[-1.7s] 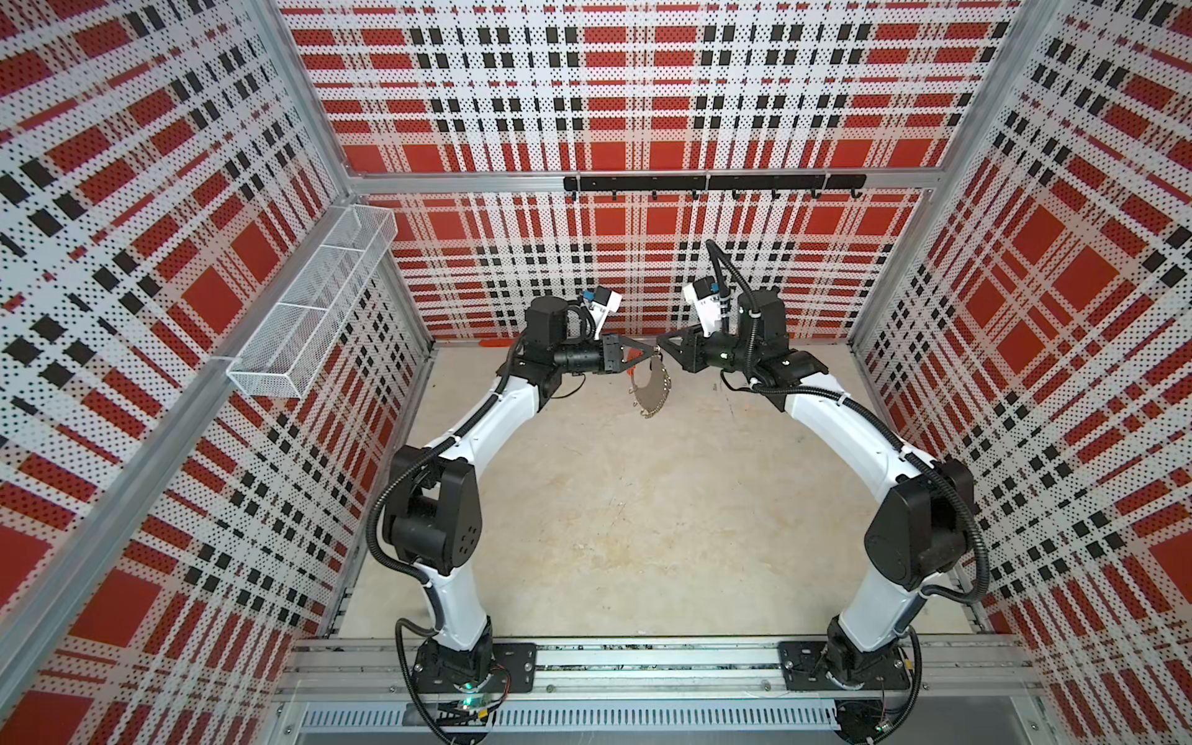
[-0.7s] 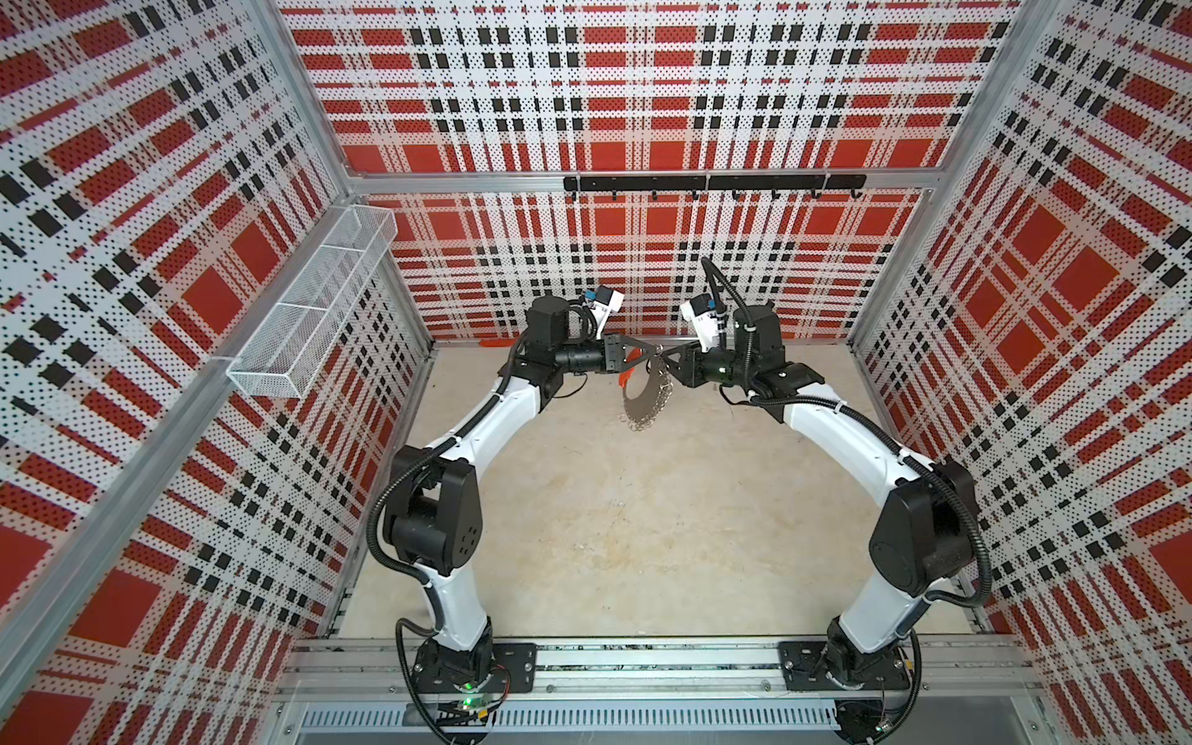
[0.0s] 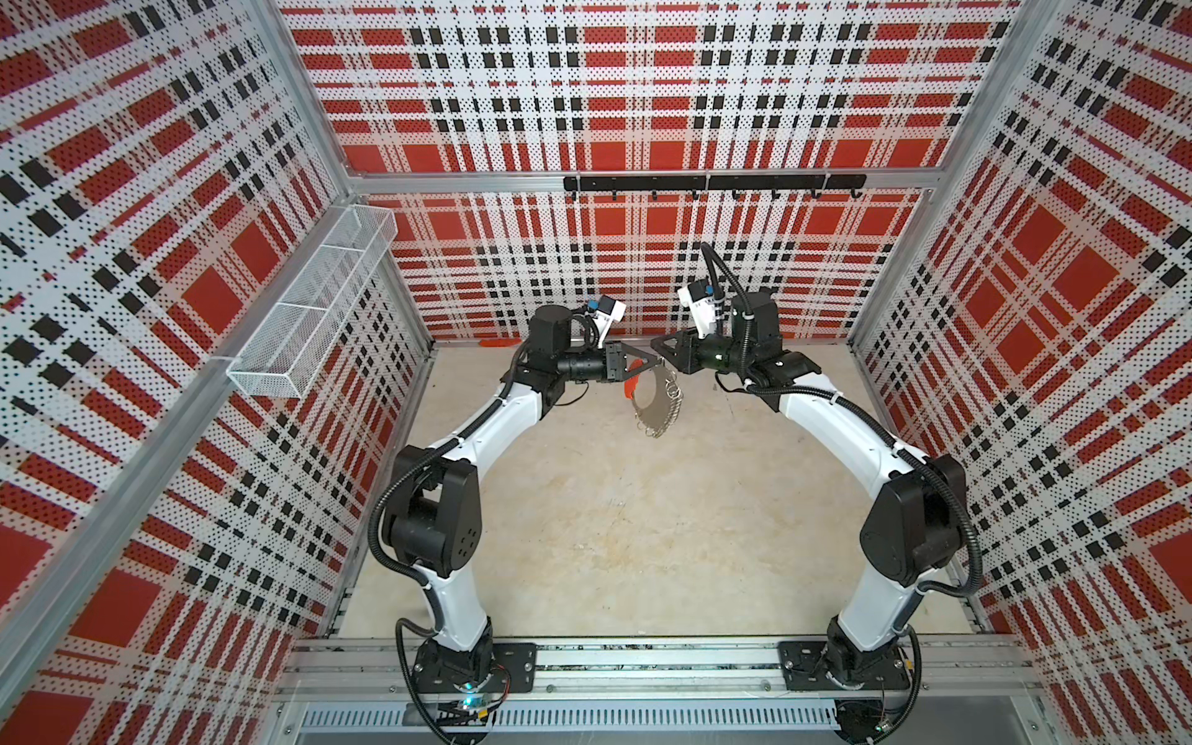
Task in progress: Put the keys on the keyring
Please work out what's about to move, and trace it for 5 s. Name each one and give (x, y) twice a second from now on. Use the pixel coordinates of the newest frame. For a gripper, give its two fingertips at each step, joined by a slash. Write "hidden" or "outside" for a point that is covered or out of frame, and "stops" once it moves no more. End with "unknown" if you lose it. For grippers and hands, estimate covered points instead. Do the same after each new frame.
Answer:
robot's right gripper: (651, 343)/(656, 342) (682, 345)/(693, 345) (685, 381)/(702, 376) (673, 373)/(690, 361) (662, 373)/(677, 362) (665, 373)/(682, 359) (695, 357)/(711, 347) (670, 366)/(685, 355) (662, 364)/(677, 353) (659, 362)/(669, 355) (665, 358)/(667, 357)

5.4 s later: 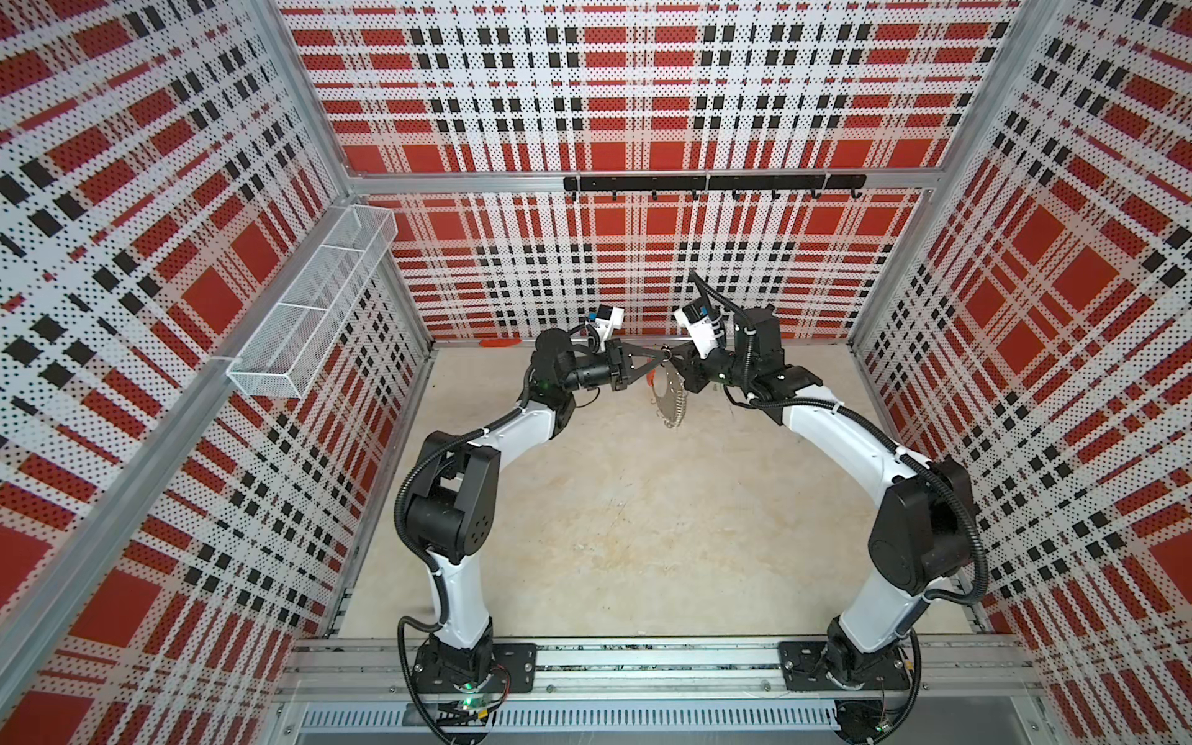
robot's right gripper: (663, 354)/(665, 354) (663, 355)/(670, 349) (664, 352)/(674, 344) (657, 344)/(668, 339) (668, 343)/(693, 338) (690, 334)/(714, 331) (682, 352)/(690, 352) (678, 353)/(683, 353) (677, 352)/(679, 353) (679, 355)/(683, 359) (679, 341)/(680, 345)

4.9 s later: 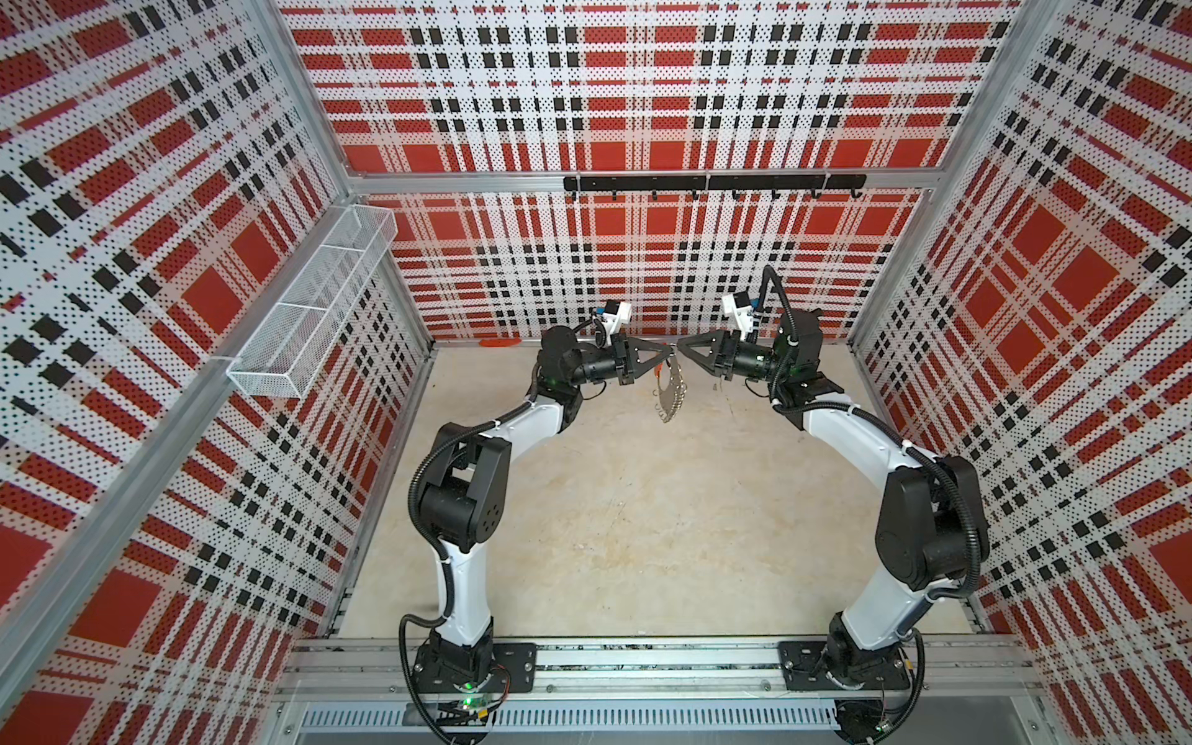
metal keyring plate with red handle: (669, 384) (669, 382) (669, 382) (667, 388) (676, 409) (660, 431) stops
robot's left gripper: (671, 351)/(671, 350) (671, 350)/(671, 350) (670, 349)/(670, 349) (640, 350)/(642, 344) (596, 373)/(612, 365) (584, 392)/(601, 383) (556, 393)/(587, 379) (493, 408)/(537, 399) (479, 436)/(525, 433) (451, 452)/(497, 440) (447, 444)/(494, 430)
robot's right gripper: (679, 343)/(680, 347) (677, 342)/(678, 345) (672, 346)/(672, 347) (673, 347)/(673, 348) (680, 382)/(681, 382) (633, 424)/(634, 424) (667, 432)/(682, 439) (785, 415)/(823, 421) (800, 435)/(838, 442) (790, 434)/(838, 442) (790, 434)/(838, 442)

